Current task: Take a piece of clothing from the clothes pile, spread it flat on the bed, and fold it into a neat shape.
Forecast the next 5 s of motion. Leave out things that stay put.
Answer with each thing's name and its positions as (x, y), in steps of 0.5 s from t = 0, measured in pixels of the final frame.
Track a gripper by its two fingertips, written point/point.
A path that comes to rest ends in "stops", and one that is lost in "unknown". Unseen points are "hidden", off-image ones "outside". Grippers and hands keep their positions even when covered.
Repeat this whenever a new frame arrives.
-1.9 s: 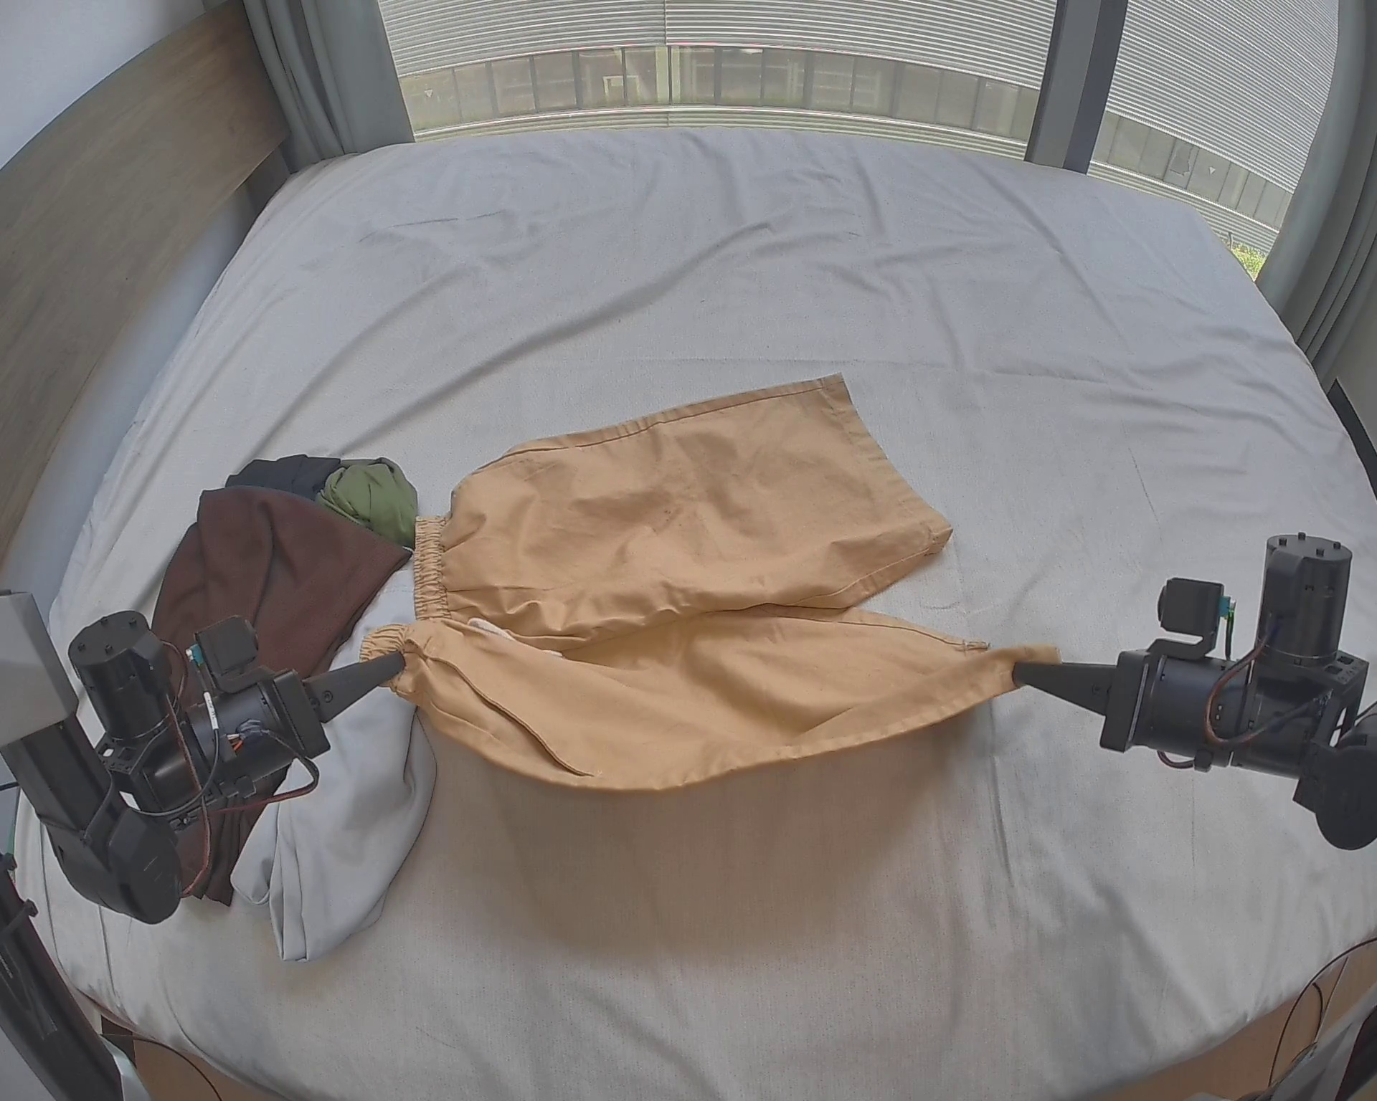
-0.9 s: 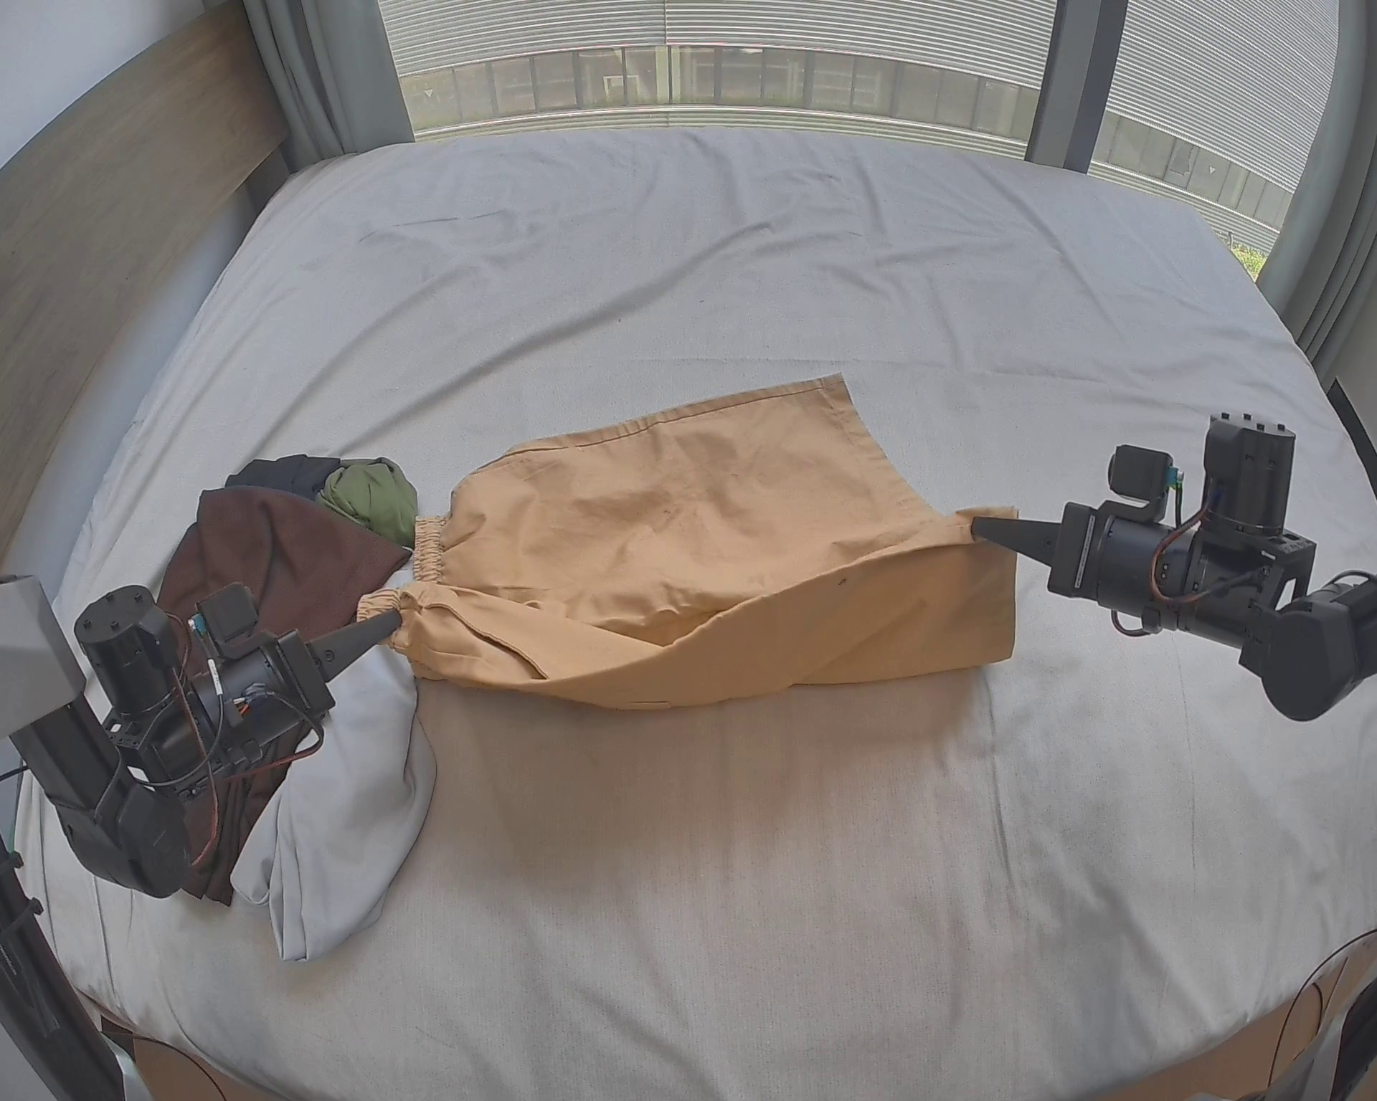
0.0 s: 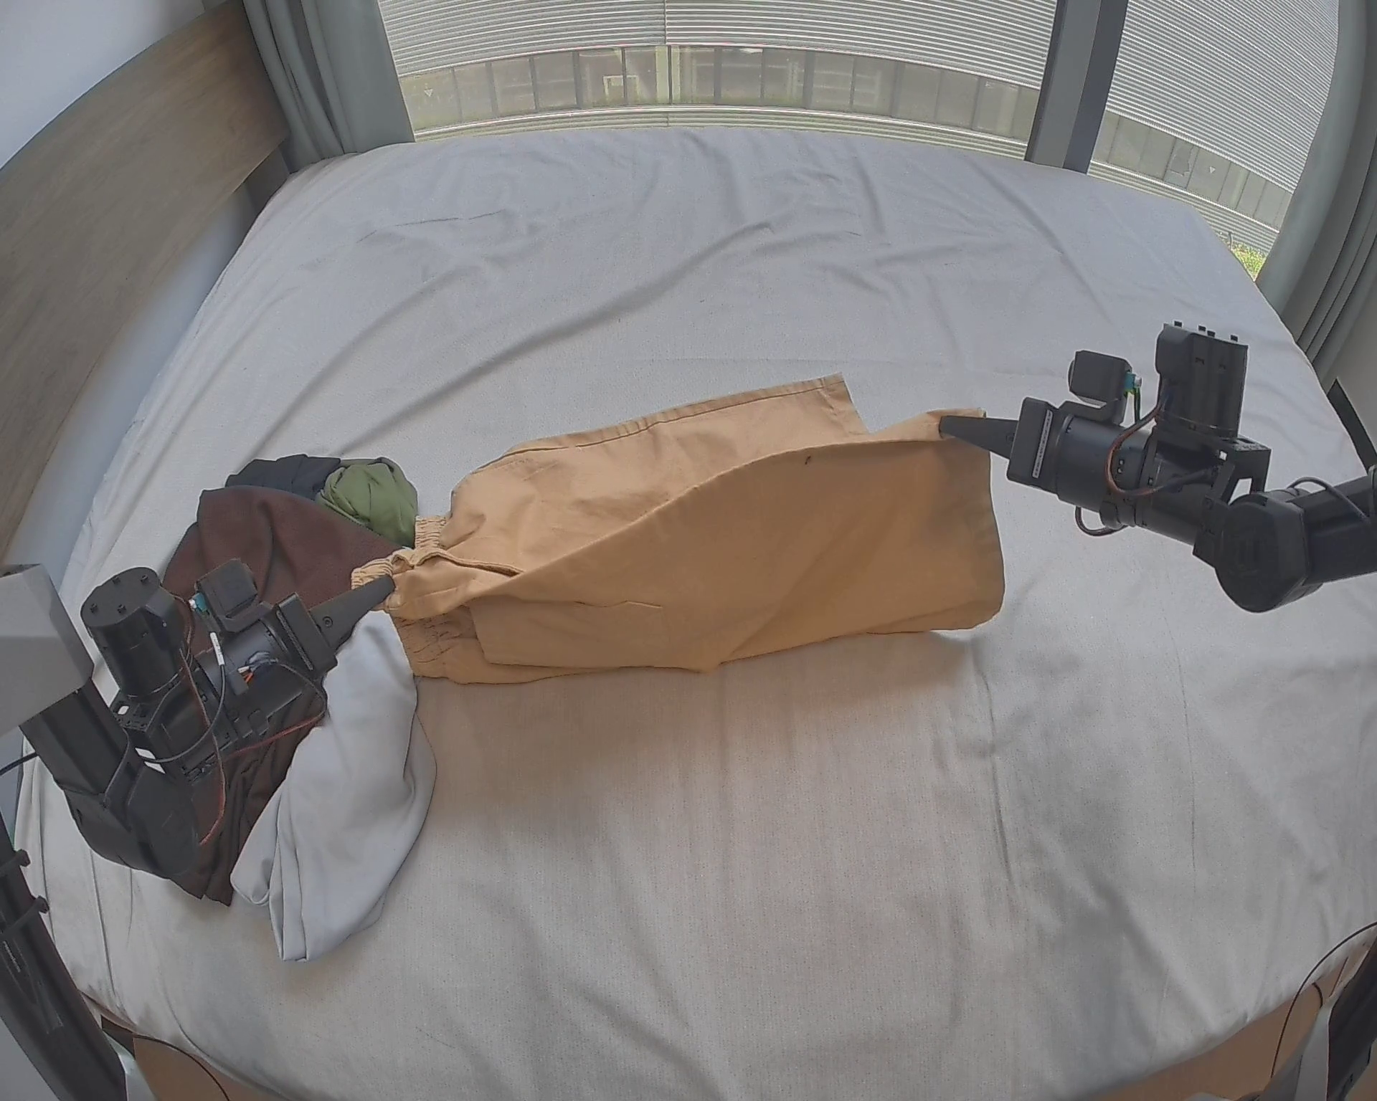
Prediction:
tan shorts: (712, 544) (707, 532) (702, 523) (696, 523) (692, 527) (687, 529) (679, 529) stops
robot's left gripper: (383, 584)/(386, 582) (383, 557)/(386, 554) (393, 557)/(396, 553) (395, 547)/(398, 544) (404, 540)/(408, 537) (405, 531)/(409, 527) (384, 540)/(424, 499) (376, 526)/(418, 477) (415, 553)/(456, 514) (451, 584)/(500, 563) (449, 589)/(499, 568)
robot's right gripper: (946, 417)/(949, 419) (917, 377)/(921, 378) (897, 335)/(901, 336) (881, 352)/(885, 353) (886, 372)/(890, 374) (885, 390)/(889, 391) (858, 396)/(909, 414) (844, 308)/(914, 341) (818, 383)/(899, 409) (814, 473)/(897, 489) (801, 532)/(883, 544)

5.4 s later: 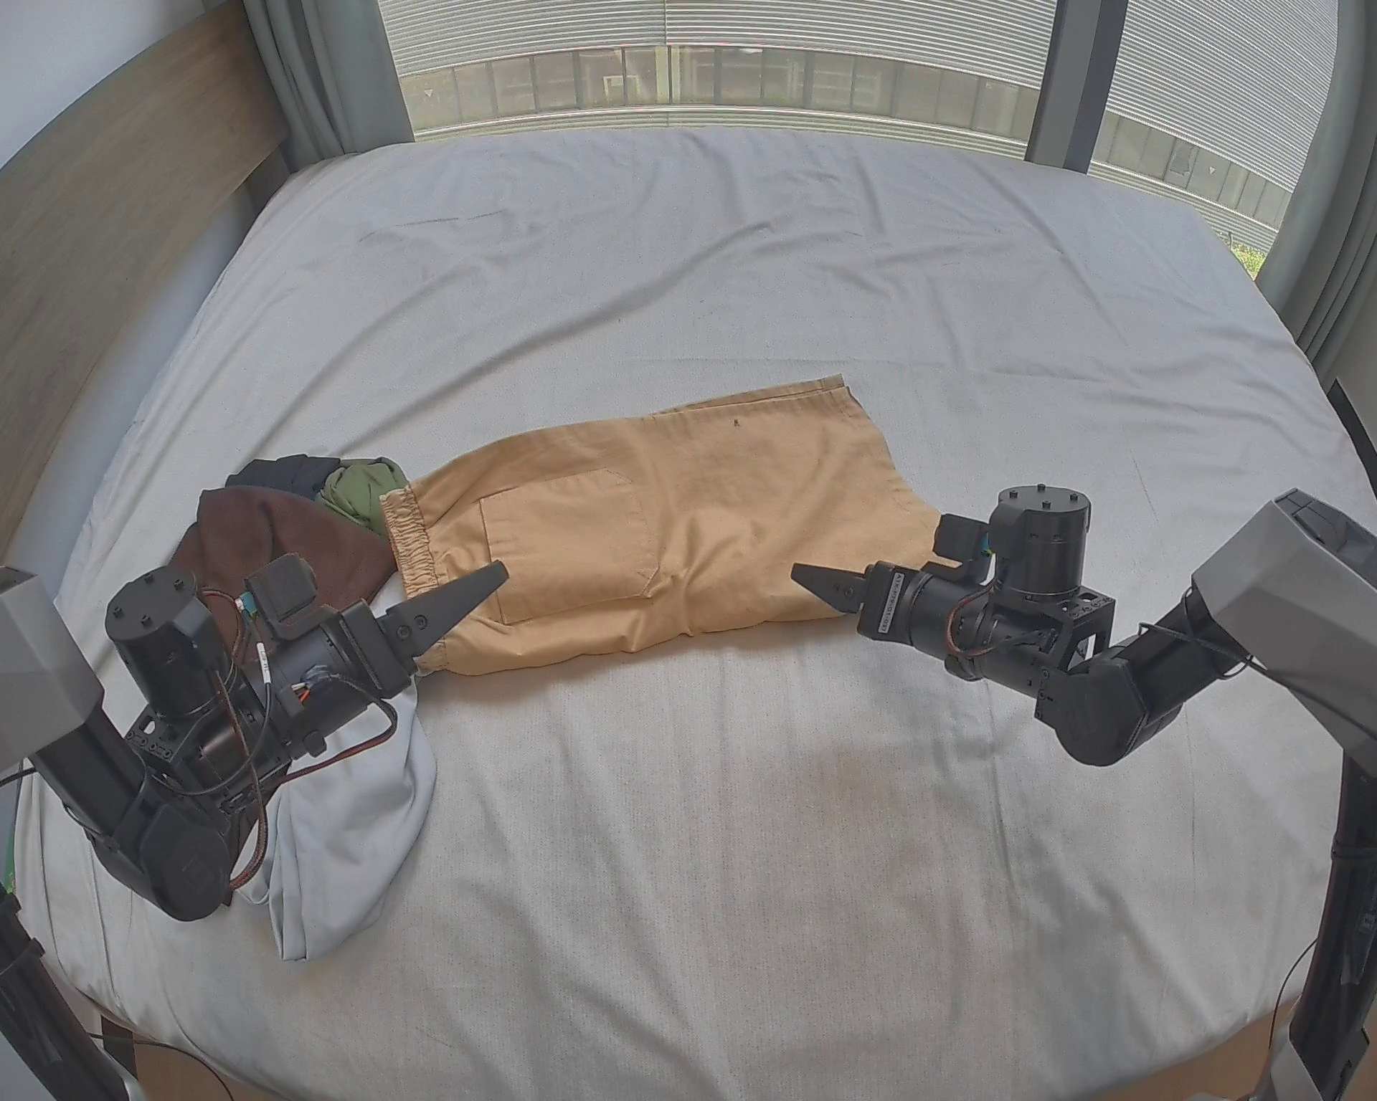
tan shorts: (673, 529) (673, 529) (673, 529) (673, 529) (680, 537) (692, 552) (709, 575) (754, 642) (786, 695) stops
robot's left gripper: (449, 593)/(499, 572) (447, 591)/(497, 569) (434, 584)/(483, 561) (425, 586)/(472, 563) (424, 581)/(471, 558) (422, 579)/(468, 556) (417, 580)/(462, 555) (413, 577)/(458, 551) (413, 578)/(458, 552) (414, 580)/(459, 555) (417, 588)/(463, 562)
robot's right gripper: (798, 563)/(878, 577) (792, 606)/(872, 619) (768, 582)/(847, 607) (752, 540)/(826, 577) (725, 539)/(793, 571) (761, 573)/(766, 575) (796, 618)/(803, 619) (857, 701)/(864, 701) (900, 766)/(907, 766) (840, 808)/(931, 798) (729, 892)/(822, 859)

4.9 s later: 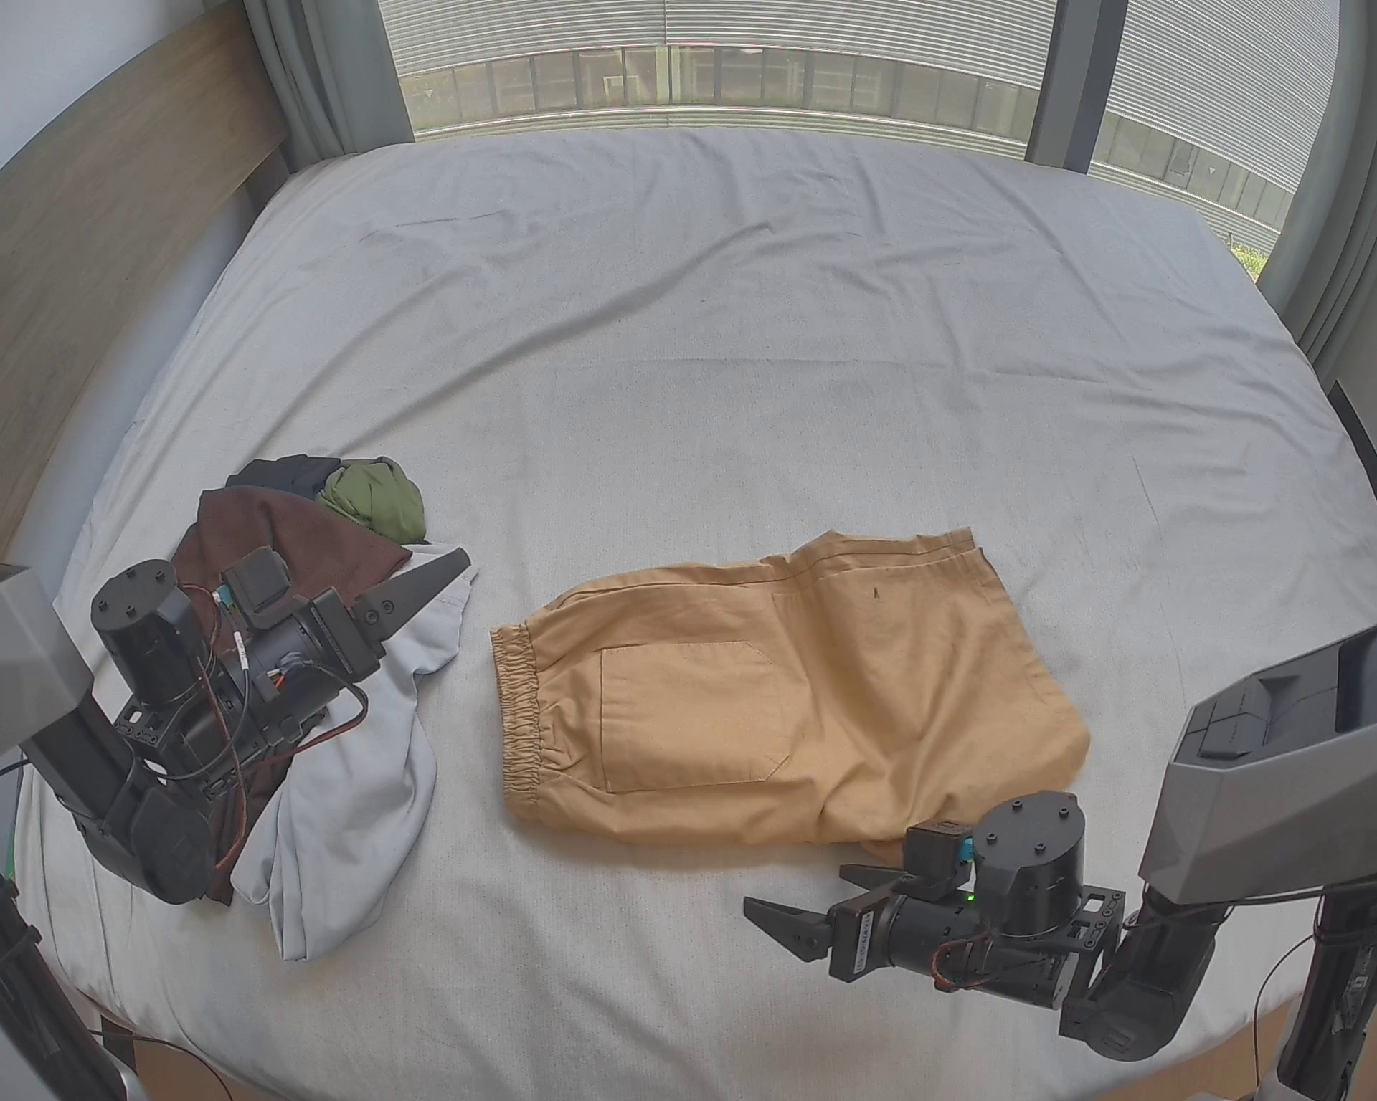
tan shorts: (792, 701) (792, 701) (792, 701) (792, 701) (792, 701) (792, 701) (792, 701) (787, 698) (769, 692) (742, 684) (712, 689)
robot's left gripper: (416, 584)/(461, 559) (429, 612)/(476, 588) (453, 684)/(501, 664) (479, 742)/(536, 735) (513, 779)/(576, 772) (541, 787)/(597, 762) (547, 746)/(601, 715) (560, 726)/(584, 711) (520, 676)/(529, 670) (471, 640)/(479, 634) (438, 648)/(446, 642)
robot's right gripper: (753, 895)/(847, 864) (702, 783)/(793, 754) (820, 540)/(891, 543) (836, 534)/(909, 532) (833, 542)/(906, 540) (829, 548)/(903, 545) (827, 554)/(901, 549) (826, 560)/(900, 555) (831, 567)/(906, 560) (830, 575)/(906, 567) (831, 581)/(906, 573)

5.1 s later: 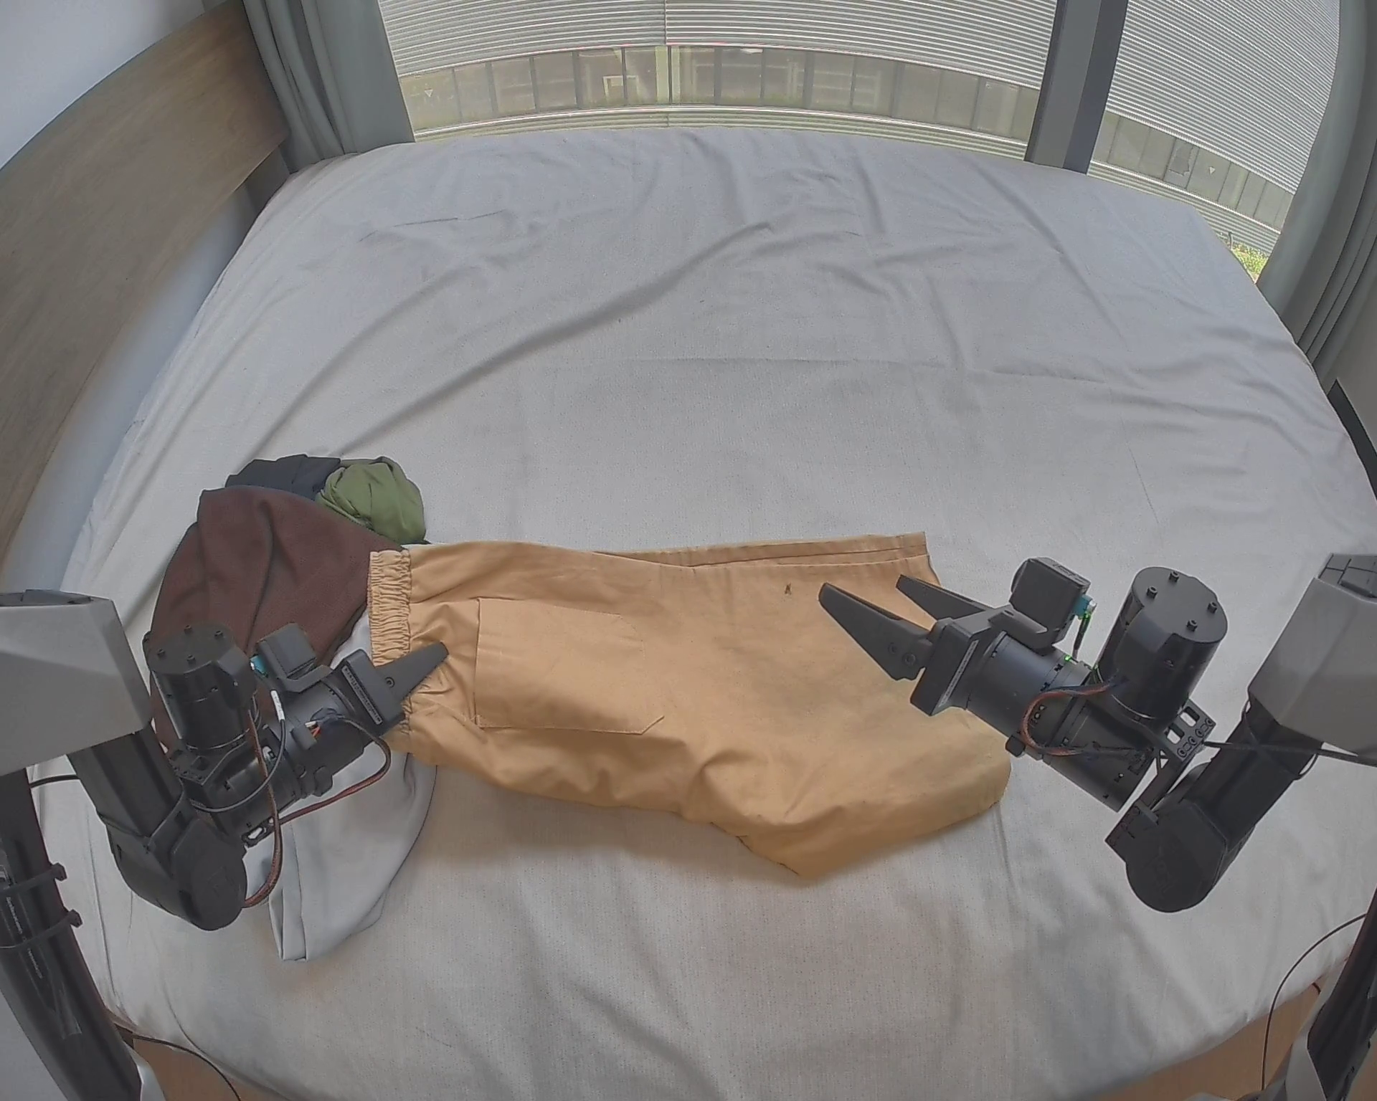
tan shorts: (706, 690) (724, 690) (769, 688) (795, 688) (813, 687) (823, 687) (831, 692) (838, 695) (846, 699) stops
robot's left gripper: (433, 654)/(440, 648) (492, 636)/(500, 630) (602, 624)/(612, 620) (675, 637)/(685, 634) (750, 642)/(761, 640) (801, 638)/(812, 637) (839, 651)/(851, 650) (876, 666)/(888, 665) (838, 669)/(914, 663) (824, 671)/(905, 664) (770, 677)/(850, 669)
robot's right gripper: (829, 583)/(905, 575) (841, 593)/(916, 585) (891, 545)/(961, 545) (919, 512)/(987, 517) (962, 471)/(1026, 483) (984, 457)/(1045, 472) stops

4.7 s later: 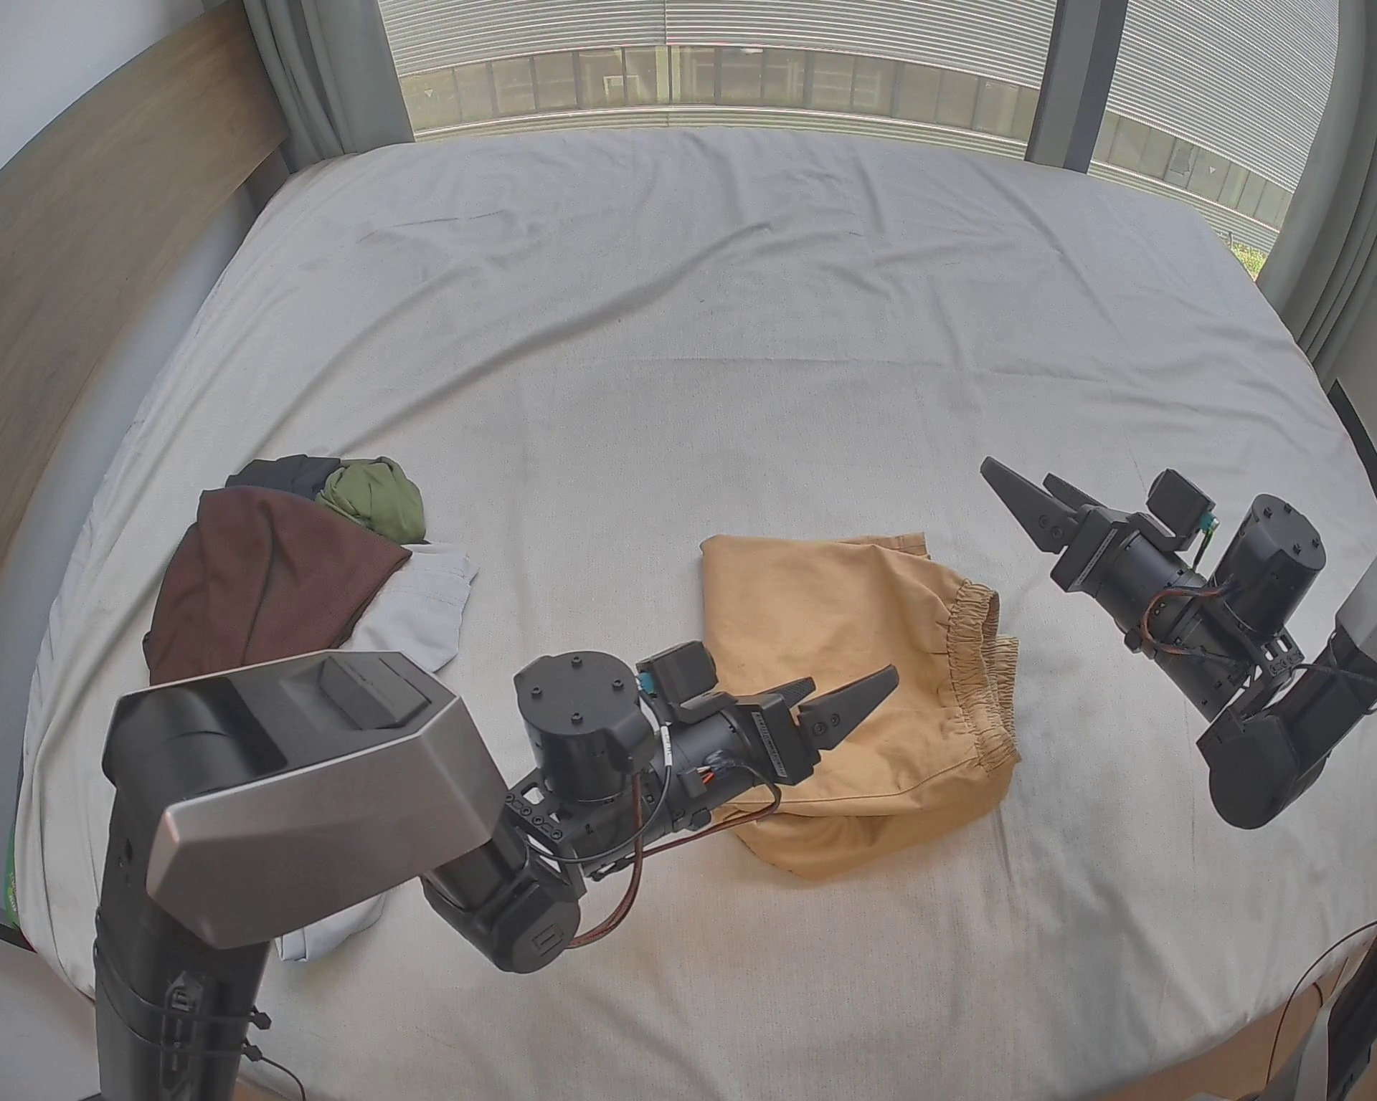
robot's left gripper: (810, 680)/(891, 673) (735, 675)/(813, 666) (608, 668)/(672, 661) (519, 668)/(575, 678) (506, 670)/(562, 679) (509, 674)/(564, 683) (509, 675)/(564, 684) (505, 699)/(570, 732) (508, 718)/(572, 750) stops
robot's right gripper: (992, 458)/(1052, 474) (985, 469)/(1046, 484) (940, 541)/(1004, 549) (916, 594)/(982, 599) (915, 623)/(982, 628) (930, 632)/(995, 640) (946, 612)/(1013, 616) (953, 703)/(1027, 692) (954, 751)/(1028, 739) (932, 769)/(1003, 763) (889, 764)/(957, 755)

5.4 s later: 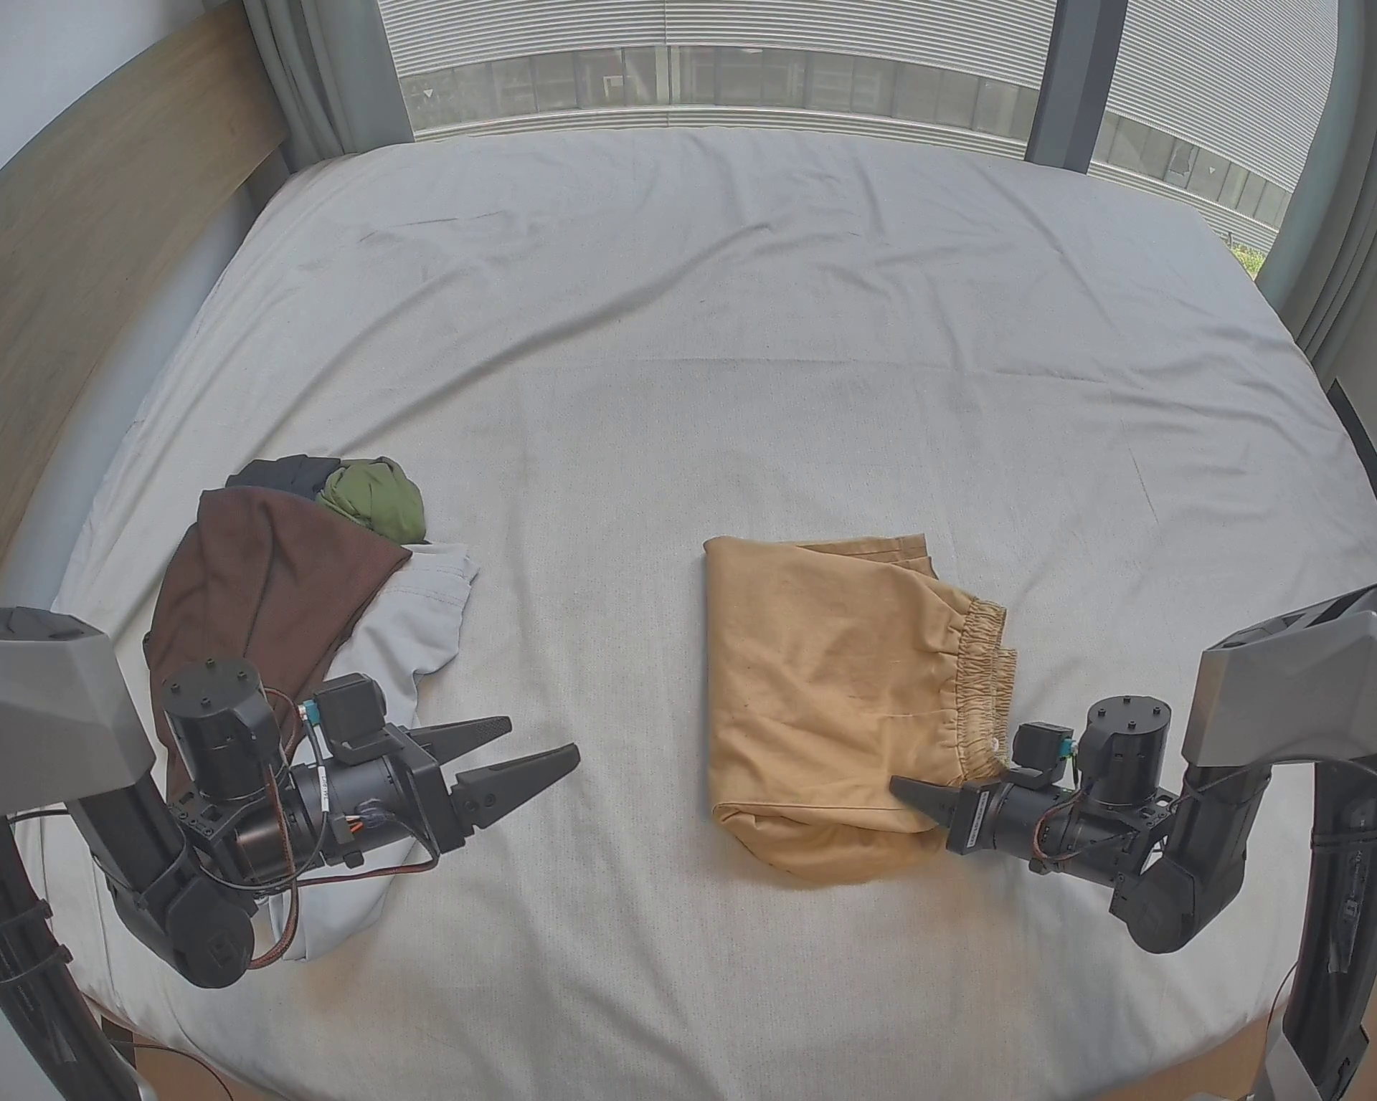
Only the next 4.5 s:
tan shorts: (854, 703) (846, 695) (828, 684) (809, 626) (790, 557) (772, 487) (759, 430) (750, 381) (749, 372) (753, 447)
robot's left gripper: (507, 721)/(572, 754) (496, 724)/(564, 766) (483, 725)/(552, 772) (475, 729)/(544, 775) (473, 735)/(543, 781) (473, 738)/(542, 785) stops
robot's right gripper: (896, 779)/(932, 774) (898, 754)/(906, 753) (871, 709)/(878, 707) (853, 630)/(860, 629) (829, 540)/(836, 541) (814, 428)/(820, 431) (796, 359)/(802, 364) (788, 315)/(794, 320) (781, 297)/(787, 301) (780, 439)/(787, 441)

